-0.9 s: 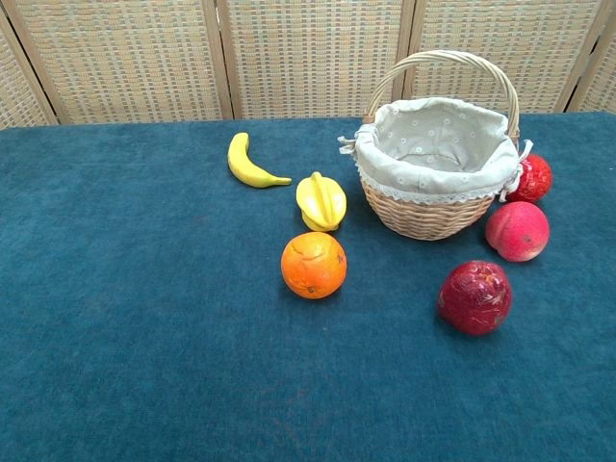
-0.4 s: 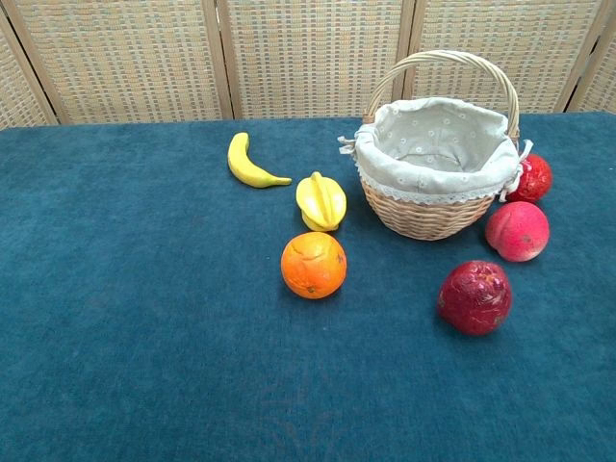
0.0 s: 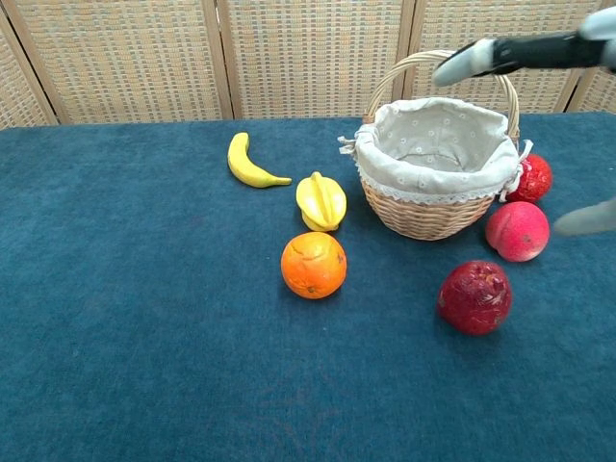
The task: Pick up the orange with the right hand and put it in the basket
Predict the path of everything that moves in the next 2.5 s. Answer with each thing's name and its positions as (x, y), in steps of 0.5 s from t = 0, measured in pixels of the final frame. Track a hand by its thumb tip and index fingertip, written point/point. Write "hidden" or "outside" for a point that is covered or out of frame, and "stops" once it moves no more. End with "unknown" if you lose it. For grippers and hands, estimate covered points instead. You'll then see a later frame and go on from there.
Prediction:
orange: (314, 265) (314, 265) (314, 265) (298, 206) (385, 134) (406, 157)
five-fingered robot hand: (556, 227)/(435, 80) (355, 267)/(269, 188) (346, 305)/(276, 250) (314, 248)/(261, 193) (393, 171)/(350, 123) (438, 142)/(374, 65)

